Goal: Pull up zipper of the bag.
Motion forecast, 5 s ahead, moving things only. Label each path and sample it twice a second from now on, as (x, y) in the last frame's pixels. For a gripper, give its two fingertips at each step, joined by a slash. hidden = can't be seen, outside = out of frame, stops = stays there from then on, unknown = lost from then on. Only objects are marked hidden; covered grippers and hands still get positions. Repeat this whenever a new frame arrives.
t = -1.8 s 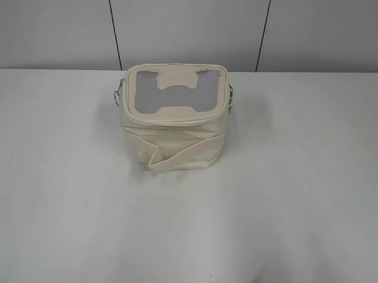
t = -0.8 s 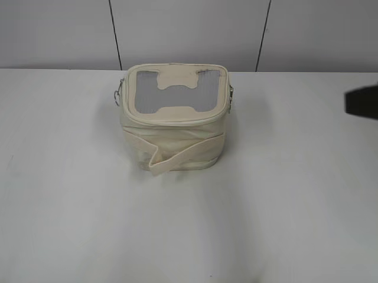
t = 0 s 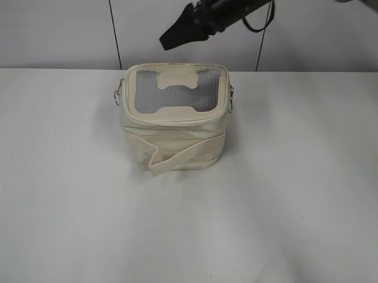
metal ring zipper pull: (118, 94) (117, 94) (117, 93) (120, 92) (121, 91) (124, 88) (121, 91) (117, 94) stops
robot's left gripper: outside outside (23, 43)/(36, 43) (35, 63)/(48, 65) (104, 87)/(115, 104) (123, 87)/(130, 101) (123, 95)/(127, 106) (101, 108)/(107, 118) (103, 134)/(103, 135) (93, 98)/(107, 114) (109, 96)/(123, 110)
robot's right gripper: (165, 41)/(174, 37) (156, 68)/(165, 63) (161, 69)/(165, 67) (164, 70)/(165, 69) (163, 69)/(164, 69) (165, 69)/(166, 69) (165, 69)/(166, 69) (162, 69)/(163, 69) stops

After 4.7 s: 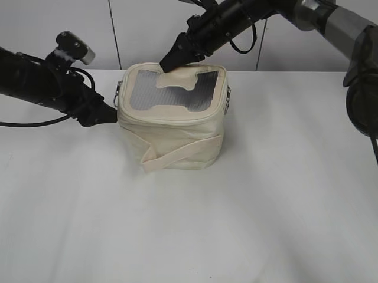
metal ring zipper pull: (117, 95) (118, 93) (115, 95) (106, 103) (107, 104) (111, 102) (112, 101) (112, 101) (113, 100) stops
robot's left gripper: (103, 101)/(118, 117) (110, 92)/(124, 103) (123, 105)/(123, 105) (104, 112)/(105, 112) (96, 130)/(96, 131) (101, 157)/(102, 158) (86, 98)/(105, 111) (98, 97)/(114, 112) (101, 100)/(117, 113) (101, 96)/(118, 105) (106, 93)/(119, 105)
robot's right gripper: (161, 69)/(162, 69) (162, 69)/(163, 69) (162, 70)/(163, 69) (161, 70)/(162, 69) (154, 71)/(155, 71) (157, 70)/(158, 70) stops

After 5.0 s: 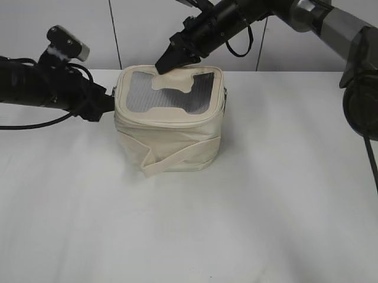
metal ring zipper pull: (113, 97) (115, 97) (110, 100) (108, 117) (126, 138) (166, 144) (180, 144) (178, 144) (180, 145) stops
robot's left gripper: (106, 93)/(119, 105) (120, 101)/(121, 102) (110, 106)/(110, 106) (110, 125)/(110, 126) (121, 146)/(121, 147) (162, 159)/(162, 160) (194, 153)/(199, 160) (142, 82)/(158, 91) (181, 47)/(190, 51) (181, 68)/(189, 73) (183, 73)/(183, 74)
robot's right gripper: (157, 70)/(158, 70) (159, 70)/(160, 70) (159, 70)/(160, 70) (159, 70)/(160, 70) (157, 71)/(158, 71) (156, 71)/(157, 71) (159, 67)/(165, 68) (235, 23)/(244, 27) (255, 84)/(261, 86) (240, 95)/(252, 95) (220, 113)/(235, 107)

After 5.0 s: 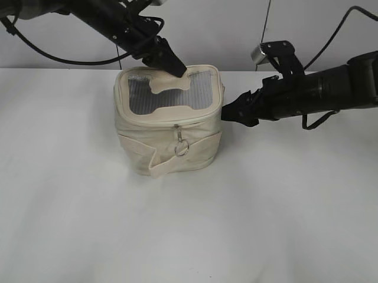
metal ring zipper pull: (181, 143) (182, 143) (183, 142) (184, 141) (181, 141) (169, 140) stops
metal ring zipper pull: (223, 99) (224, 102) (225, 113) (226, 123) (199, 139) (174, 140) (176, 141) stops
robot's left gripper: (182, 73)/(183, 74) (184, 74)/(185, 75) (185, 75)/(186, 75) (187, 73)/(188, 73) (187, 73)/(189, 73) (189, 73)/(191, 73) (183, 59)/(191, 59) (100, 51)/(111, 52) outside stops
robot's right gripper: (220, 113)/(235, 107) (218, 114)/(233, 109) (219, 101)/(224, 100) (231, 126)/(231, 126) (191, 155)/(191, 155) (152, 152)/(154, 152) (202, 184)/(226, 178) (341, 268)/(367, 246) outside stops

